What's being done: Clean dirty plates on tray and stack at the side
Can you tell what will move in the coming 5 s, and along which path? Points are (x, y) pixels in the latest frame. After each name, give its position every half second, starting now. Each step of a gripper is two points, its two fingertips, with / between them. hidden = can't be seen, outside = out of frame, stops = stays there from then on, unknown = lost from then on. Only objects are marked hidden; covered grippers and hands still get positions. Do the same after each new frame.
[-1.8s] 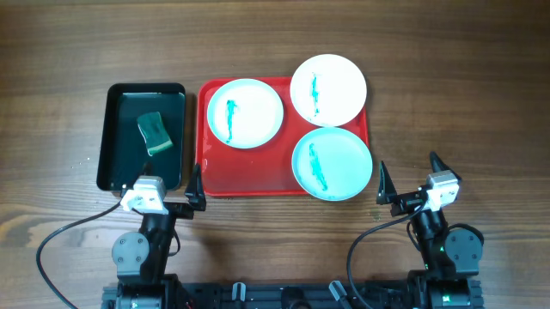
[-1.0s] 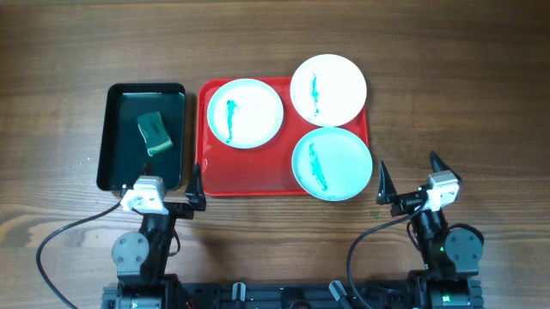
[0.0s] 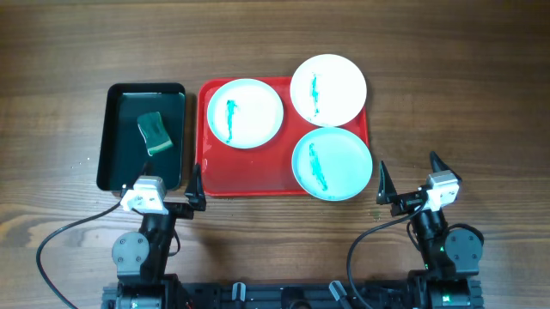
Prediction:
robot's left gripper: (151, 162)/(195, 164) (151, 162)/(195, 164) (151, 162)/(195, 164) (127, 142)/(180, 145) (129, 110)/(179, 102) (138, 106)/(183, 93) (131, 105)/(175, 90) (135, 107)/(177, 93) (137, 114)/(169, 99) (143, 135)/(163, 125) (154, 134)/(161, 131)
robot's right gripper: (382, 162)/(429, 152) (382, 162)/(429, 152) (382, 162)/(429, 152) (391, 150)/(443, 134) (365, 104)/(404, 95) (299, 93)/(324, 95) (275, 100)/(287, 100) (278, 105)/(287, 104) (281, 114)/(281, 114) stops

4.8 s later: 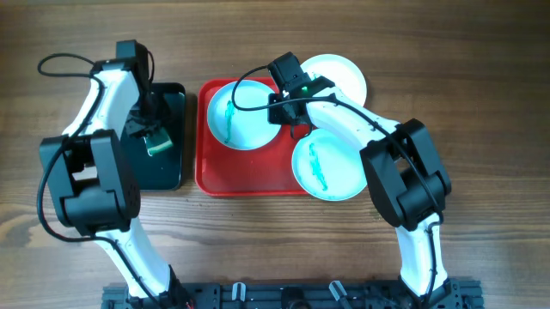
green sponge: (155, 133) (174, 117) (194, 107) (216, 124) (244, 144) (214, 126) (220, 123) (226, 119) (195, 101) (171, 88) (170, 88)
light blue plate: (245, 115) (242, 121) (239, 127) (239, 129) (242, 132) (236, 128) (236, 128) (236, 128) (245, 130) (255, 119) (260, 95)
robot's left gripper: (149, 134)/(163, 127) (157, 135)/(158, 135) (209, 97)/(209, 97) (219, 119)/(219, 119) (245, 145)/(245, 145) (211, 122)/(211, 122) (248, 141)/(248, 141) (218, 117)/(218, 117) (191, 65)/(191, 65) (170, 80)/(170, 80) (170, 80)/(170, 80)
robot's right gripper: (280, 115)/(281, 115) (280, 115)/(280, 115) (275, 125)/(275, 125) (275, 126)/(275, 126) (276, 126)/(276, 126) (272, 127)/(273, 127) (274, 126)/(275, 126) (272, 127)/(273, 127) (274, 132)/(274, 132) (291, 112)/(291, 112) (283, 93)/(283, 93)

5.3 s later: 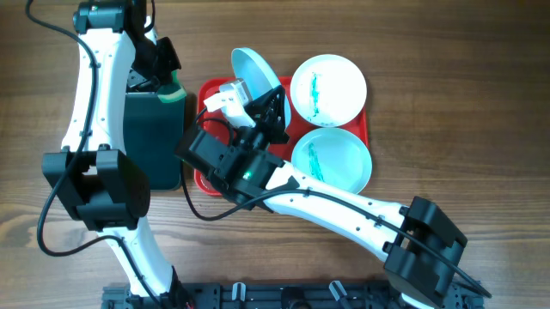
green sponge: (170, 88) (170, 88) (185, 89) (197, 89) (202, 88) (205, 87) (206, 87) (206, 87) (206, 85) (206, 84) (207, 94)
light blue plate: (260, 89) (242, 149) (339, 137) (417, 129) (416, 132) stops
mint green plate: (332, 164) (332, 164) (332, 164) (332, 164) (332, 164) (332, 164) (332, 164) (295, 150) (257, 146) (247, 151) (247, 145)
robot's left gripper: (170, 80)/(170, 80) (170, 81)/(170, 81) (194, 83)/(194, 83) (197, 81)/(197, 81) (198, 78)/(199, 78) (207, 78)/(207, 78) stops
robot's right gripper: (281, 88)/(281, 88) (269, 121)/(269, 121) (431, 98)/(431, 98) (450, 152)/(451, 152) (403, 132)/(415, 139) (364, 165)/(372, 167) (367, 167)/(373, 168) (351, 169)/(351, 169) (285, 153)/(287, 154) (283, 139)/(287, 138) (276, 148)/(276, 148)

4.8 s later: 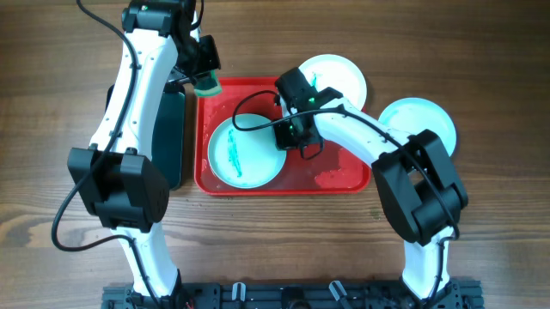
green sponge: (206, 84) (208, 109) (232, 118) (245, 132) (240, 142) (246, 138) (265, 123) (265, 129) (259, 140) (250, 153) (243, 137)
mint green plate: (247, 151) (248, 136) (252, 131) (252, 134) (247, 136) (251, 135) (252, 131) (248, 135) (247, 137) (247, 139) (247, 134)
robot's left gripper: (207, 74)/(207, 74) (209, 100)/(209, 100) (236, 111)/(236, 111) (246, 125)/(246, 125) (218, 134)/(218, 134) (253, 146)/(253, 146) (254, 122)/(254, 122) (262, 134)/(262, 134) (224, 123)/(224, 123) (246, 155)/(246, 155) (259, 125)/(259, 125)
robot's right gripper: (281, 143)/(283, 143) (285, 137)/(285, 137) stops

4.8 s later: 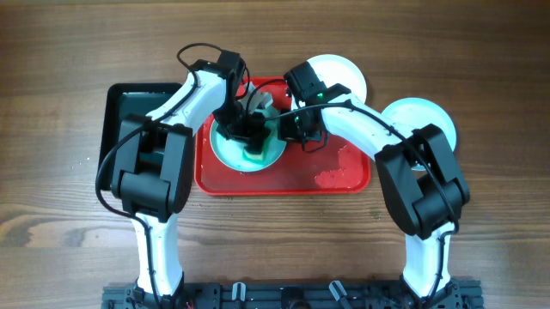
green sponge: (256, 144) (223, 127) (246, 155) (226, 130) (206, 105) (203, 99) (205, 97) stops
mint green plate: (248, 136) (244, 132) (245, 141) (245, 139) (245, 137) (262, 125) (284, 111) (314, 107) (354, 117) (395, 126) (418, 133)
robot's left gripper: (261, 143)/(261, 143) (217, 122)/(217, 122) (249, 154)/(249, 154) (244, 109)/(244, 109) (199, 90)/(199, 90) (202, 88)/(203, 88) stops
robot's right gripper: (284, 136)/(285, 136) (281, 135)/(282, 136) (281, 138)/(282, 138) (286, 134)/(286, 134) (277, 135)/(283, 136) (303, 137)/(303, 137) (328, 105)/(329, 105) (316, 104)/(316, 103) (316, 126)/(316, 126) (442, 120)/(443, 120) (442, 146)/(458, 161)

